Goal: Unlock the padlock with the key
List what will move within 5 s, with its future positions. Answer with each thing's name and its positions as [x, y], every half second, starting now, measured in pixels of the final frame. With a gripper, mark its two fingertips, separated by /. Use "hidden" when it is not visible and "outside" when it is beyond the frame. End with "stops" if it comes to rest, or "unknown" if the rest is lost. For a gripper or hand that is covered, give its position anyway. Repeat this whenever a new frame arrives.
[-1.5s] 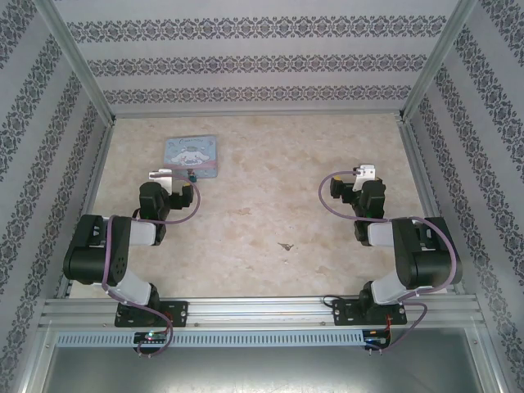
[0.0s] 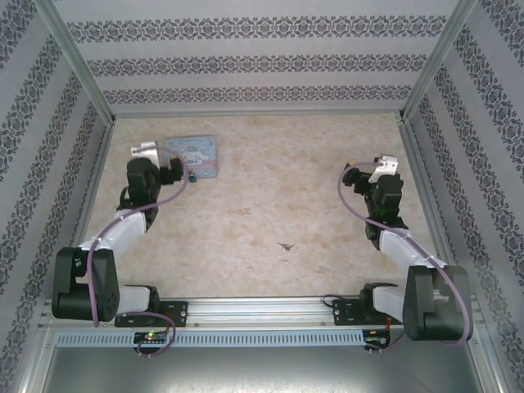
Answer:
light blue cartoon tin box: [191, 157] [193, 158] [195, 159] [221, 171] [253, 186] [272, 194] [272, 190] stops
small teal padlock: [192, 177] [193, 177] [194, 178] [220, 191] [252, 207] [271, 215] [271, 211] stops
robot's left gripper: [145, 161]/[174, 158] [148, 137]/[172, 128] [166, 148]/[187, 137] [221, 173]/[243, 166] [224, 181]/[246, 172] [241, 189]/[262, 178] [246, 187]/[266, 176] [243, 187]/[264, 176] [225, 180]/[245, 168] [228, 182]/[248, 170] [229, 184]/[248, 172]
robot's right gripper: [353, 163]/[381, 169] [344, 142]/[362, 154] [323, 158]/[339, 172] [307, 171]/[322, 183] [294, 181]/[308, 191] [291, 193]/[303, 199] [288, 186]/[298, 192] [291, 180]/[306, 189] [284, 223]/[297, 225] [278, 237]/[289, 236] [276, 244]/[287, 241]

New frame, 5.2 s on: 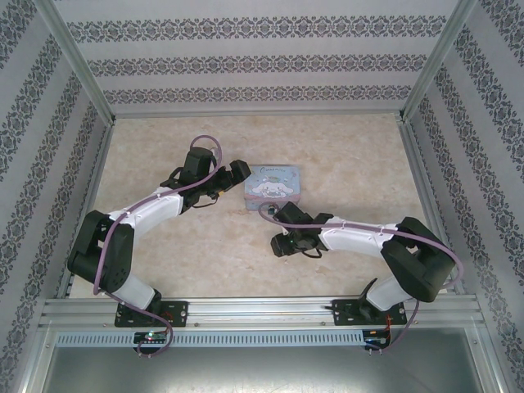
small metal keys on ring: hidden hidden hidden hidden [283, 199] [285, 191] [289, 177] [288, 168] [281, 166] stops
robot's left gripper: [229, 185]/[249, 172] [230, 184]/[249, 171] [230, 185]/[249, 171] [232, 185]/[250, 172] [249, 185]/[265, 171] [267, 186]/[277, 169] [272, 183]/[273, 165] [279, 184]/[277, 167] [283, 175]/[279, 160] [281, 171]/[279, 162] [282, 170]/[280, 166]
robot's right gripper: [277, 248]/[289, 244] [283, 250]/[293, 246] [285, 246]/[287, 246] [289, 237]/[290, 237] [283, 208]/[283, 208] [284, 193]/[284, 193] [293, 175]/[293, 175] [289, 165]/[290, 165] [283, 163]/[284, 164] stops

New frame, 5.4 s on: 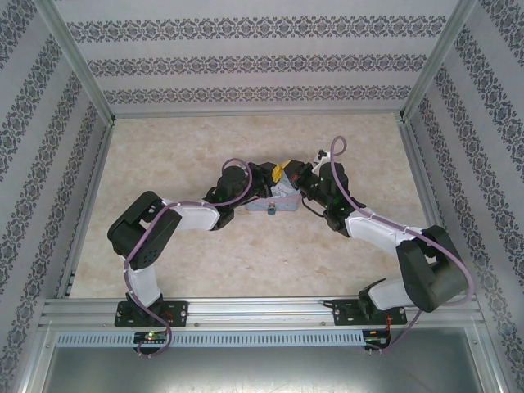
small metal keys on ring: [281, 168] [280, 167] [280, 166] [280, 165] [281, 163] [282, 162] [281, 163] [281, 165] [281, 173] [279, 177] [279, 178]
robot's left gripper: [281, 168]/[280, 167] [280, 171]/[280, 171] [280, 154]/[281, 154] [281, 155]/[281, 155] [282, 150]/[282, 150] [283, 150]/[283, 150] [282, 150]/[282, 150] [266, 156]/[276, 147] [263, 161]/[273, 147] [273, 168]/[282, 157] [280, 171]/[284, 166]
robot's right gripper: [284, 165]/[284, 165] [301, 169]/[304, 177] [293, 165]/[297, 172] [286, 161]/[289, 165] [283, 160]/[284, 163] [281, 161]/[282, 163] [280, 161]/[280, 161] [282, 165]/[283, 165] [283, 172]/[283, 172] [279, 179]/[280, 179] [281, 178]/[282, 178]

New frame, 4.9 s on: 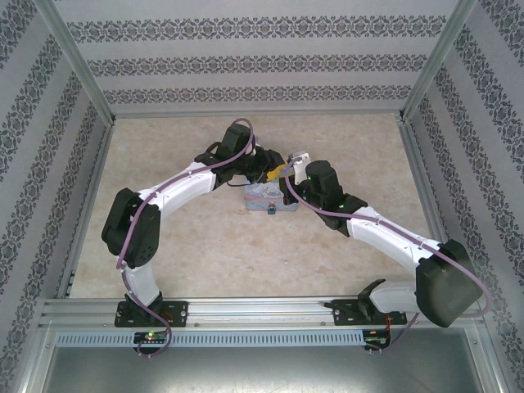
small metal keys on ring: [279, 179] [280, 178] [281, 178] [284, 167] [287, 152] [288, 145] [288, 145] [289, 146] [289, 147] [288, 149] [288, 151]
robot's left gripper: [280, 172]/[285, 166] [282, 171]/[284, 169] [282, 171]/[282, 171] [283, 162]/[283, 161] [285, 140]/[285, 140] [286, 133]/[286, 133] stops
robot's right gripper: [281, 179]/[281, 178] [282, 178]/[282, 177] [280, 176]/[292, 173] [300, 157]/[309, 161] [294, 148]/[299, 155] [294, 137]/[296, 142] [292, 134]/[293, 138] [291, 139]/[292, 143] [290, 141]/[290, 144] stops

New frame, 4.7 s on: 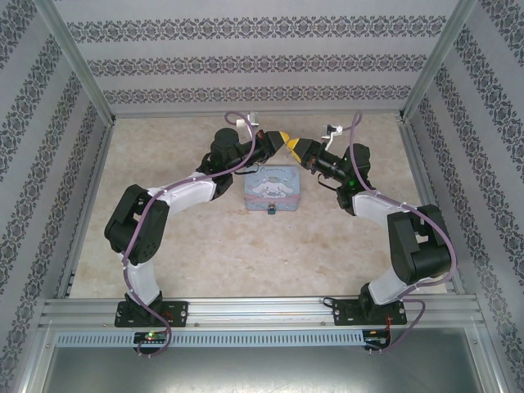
small metal keys on ring: [288, 150] [287, 152] [287, 153] [287, 154] [287, 155] [292, 161] [295, 173] [294, 178] [292, 177] stops
robot's left gripper: [287, 137]/[287, 137] [287, 137]/[287, 137] [287, 138]/[287, 137] [287, 139]/[287, 139] [285, 142]/[286, 141] [270, 150]/[280, 139] [259, 202]/[276, 198] [264, 222]/[281, 221] [265, 214]/[283, 216] [264, 209]/[282, 213] [267, 206]/[284, 211]
robot's right gripper: [289, 143]/[289, 145] [288, 144]/[288, 147] [288, 146]/[288, 147] [289, 148]/[289, 148] [290, 149]/[290, 149] [295, 159]/[295, 159] [298, 172]/[298, 173] [298, 178]/[298, 178] [294, 175]/[294, 175] stops

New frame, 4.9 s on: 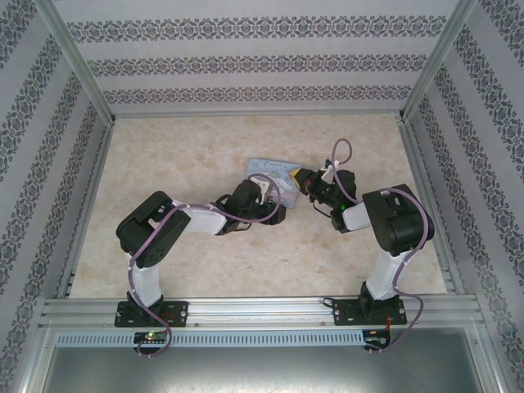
small metal keys on ring: [290, 175] [290, 176] [290, 176] [290, 176] [290, 176] [290, 176] [290, 176] [290, 176] [291, 175] [292, 174] [300, 170]
robot's left gripper: [266, 207]/[284, 211] [273, 206]/[289, 209] [274, 207]/[290, 208] [279, 206]/[293, 207] [280, 206]/[292, 203] [282, 206]/[292, 202] [283, 206]/[290, 203] [282, 205]/[289, 202] [282, 204]/[287, 202] stops
robot's right gripper: [292, 172]/[292, 173] [292, 173]/[292, 173] [292, 173]/[292, 173] [293, 174]/[293, 174] [293, 174]/[293, 174] [293, 174]/[293, 174] [293, 173]/[293, 174] [294, 173]/[294, 174] [294, 173]/[294, 173] [295, 171]/[295, 171] [303, 169]/[303, 169]

